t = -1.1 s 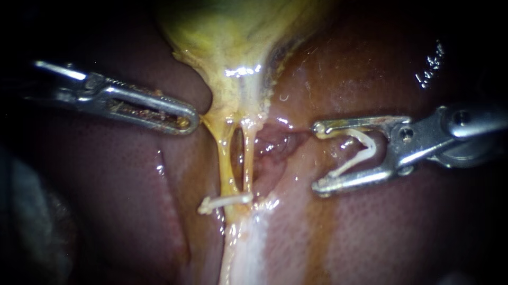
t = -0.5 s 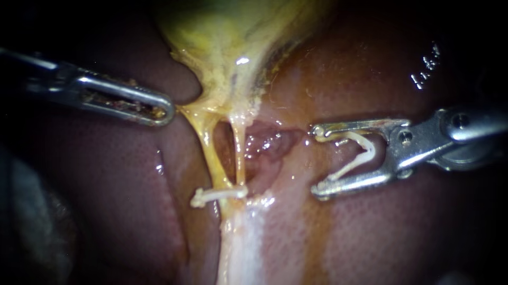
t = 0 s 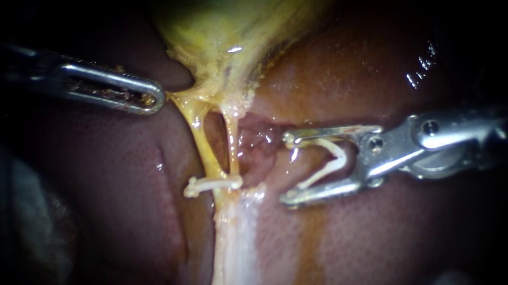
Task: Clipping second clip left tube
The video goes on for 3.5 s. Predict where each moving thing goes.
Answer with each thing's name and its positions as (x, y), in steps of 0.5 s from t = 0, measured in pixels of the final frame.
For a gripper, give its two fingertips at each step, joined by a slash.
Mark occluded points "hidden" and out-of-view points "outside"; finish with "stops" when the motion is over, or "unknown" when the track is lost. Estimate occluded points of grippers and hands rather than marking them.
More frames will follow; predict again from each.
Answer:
white surgical clip: (321, 165) (280, 168) (251, 172) (239, 177) (228, 184) (220, 199) (213, 205) (209, 202)
white surgical clip: (213, 185) (214, 187) (215, 189) (216, 190) (215, 193) (211, 201) (209, 207) (208, 211)
yellow duct tube: (205, 150) (207, 150) (209, 151) (209, 151) (209, 152) (207, 157) (205, 160) (206, 162)
left gripper: (164, 97)/(162, 103) (170, 99)/(168, 105) (174, 100)/(172, 107) (175, 102)/(172, 108) (175, 103)/(173, 109) stops
right gripper: (284, 139)/(282, 200) (246, 144)/(239, 201) (220, 151)/(210, 203) (210, 159)/(201, 207) (199, 168)/(192, 214) (186, 183)/(180, 232) (176, 196)/(173, 233) (172, 201)/(170, 219)

